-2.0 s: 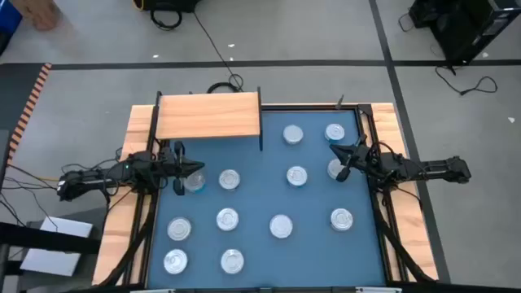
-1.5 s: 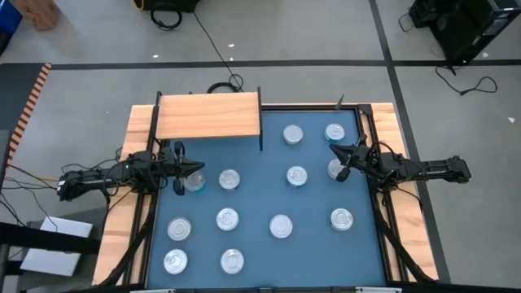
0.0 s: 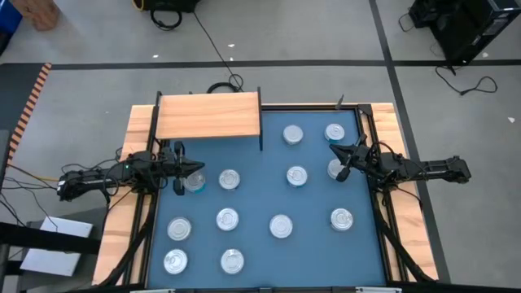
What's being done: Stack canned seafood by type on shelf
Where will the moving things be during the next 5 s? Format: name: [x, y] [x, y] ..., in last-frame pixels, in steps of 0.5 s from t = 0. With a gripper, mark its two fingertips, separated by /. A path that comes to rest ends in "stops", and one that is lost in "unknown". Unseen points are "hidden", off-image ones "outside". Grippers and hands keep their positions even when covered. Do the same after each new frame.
dark blue labeled can: [230, 180] [230, 180] [230, 180] [230, 180] [230, 180] [230, 180] [230, 180] [231, 180] [234, 184] [238, 196] [243, 208]
robot's left gripper: [205, 166]/[205, 166] [202, 161]/[202, 162] [208, 167]/[208, 167] [221, 171]/[221, 172] [227, 184]/[227, 184] [229, 188]/[229, 190] [230, 183]/[231, 189] [232, 185]/[232, 190] [236, 188]/[236, 189] [244, 197]/[244, 197] [245, 213]/[245, 213]

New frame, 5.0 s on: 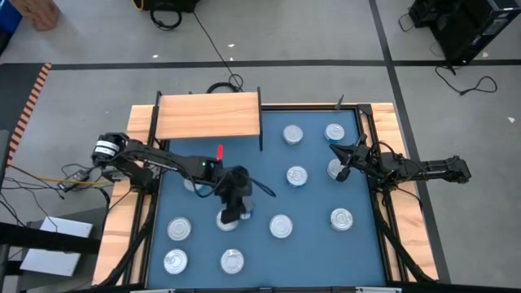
robot's left gripper: [245, 213]/[245, 213] [247, 206]/[247, 206] [248, 203]/[248, 203] [242, 213]/[242, 213] [247, 206]/[247, 206] [248, 200]/[248, 201] [257, 192]/[256, 197] [266, 198]/[263, 205] [278, 202]/[276, 210] [275, 207]/[273, 215] [274, 208]/[273, 217]

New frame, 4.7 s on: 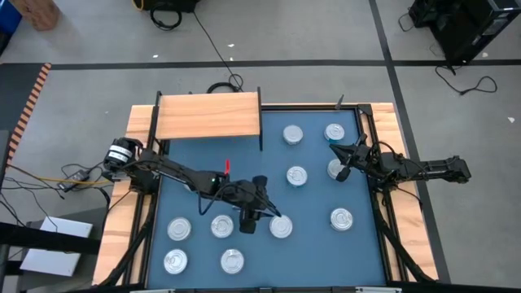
dark blue labeled can: hidden hidden hidden hidden [244, 206] [244, 207] [244, 208] hidden hidden hidden [241, 188]
robot's left gripper: [274, 207]/[272, 216] [272, 209]/[271, 218] [266, 210]/[265, 216] [247, 206]/[246, 210] [244, 205]/[243, 210] [247, 192]/[246, 208] [247, 195]/[245, 211] [246, 195]/[243, 208] [243, 202]/[241, 213] [244, 200]/[244, 200] [240, 196]/[240, 197]

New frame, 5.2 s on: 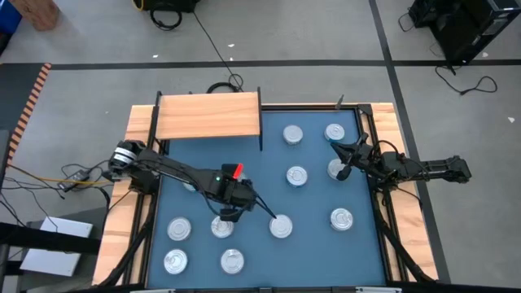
dark blue labeled can: [239, 182] [233, 168] [225, 135] hidden hidden hidden hidden hidden [218, 99] stops
robot's left gripper: [237, 191]/[237, 191] [232, 179]/[232, 179] [226, 147]/[226, 147] [212, 112]/[212, 112] [207, 100]/[207, 100] [211, 102]/[211, 102] [212, 102]/[212, 102] [212, 96]/[216, 102] [211, 101]/[213, 103] [214, 98]/[214, 98] [211, 104]/[211, 104]

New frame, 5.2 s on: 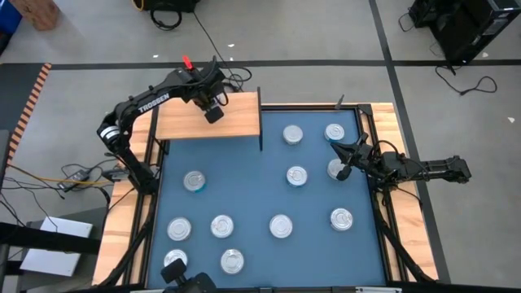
robot's left gripper: [209, 105]/[209, 105] [209, 102]/[209, 102] [231, 112]/[231, 112] [246, 140]/[246, 140] [251, 148]/[251, 149] [258, 140]/[258, 140] [259, 134]/[259, 134] [262, 145]/[262, 145] [263, 155]/[263, 155] stops
robot's right gripper: [330, 145]/[331, 143] [330, 145]/[331, 143] [330, 145]/[331, 143] [330, 145]/[331, 143] [330, 144]/[331, 143] [331, 143]/[331, 142] [342, 130]/[342, 130] [328, 138]/[328, 138] [317, 135]/[317, 135] [325, 131]/[326, 130] [327, 139]/[333, 134]

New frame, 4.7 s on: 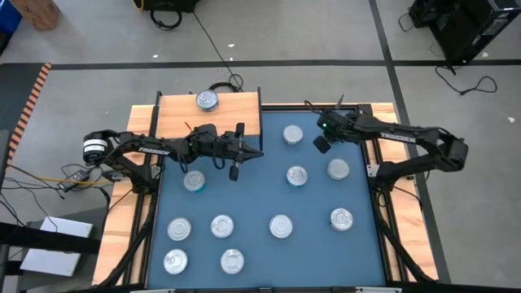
teal labeled can: hidden hidden hidden hidden [294, 155] [260, 186] [259, 188] [260, 187] [263, 186] [265, 186] hidden
robot's left gripper: [263, 155]/[263, 155] [263, 155]/[263, 155] [263, 155]/[263, 155] [262, 156]/[262, 156] [262, 156]/[262, 156] [254, 160]/[254, 160] [252, 170]/[252, 170] [252, 170]/[252, 170] [247, 173]/[247, 173] [243, 176]/[243, 176] [242, 170]/[242, 170]
robot's right gripper: [328, 134]/[330, 131] [328, 140]/[334, 136] [327, 138]/[327, 138] [315, 148]/[316, 148] [293, 160]/[293, 160] [264, 188]/[264, 188] [261, 192]/[261, 192] [263, 188]/[263, 185] [267, 179]/[269, 174] [265, 185]/[270, 172] [263, 190]/[267, 176]

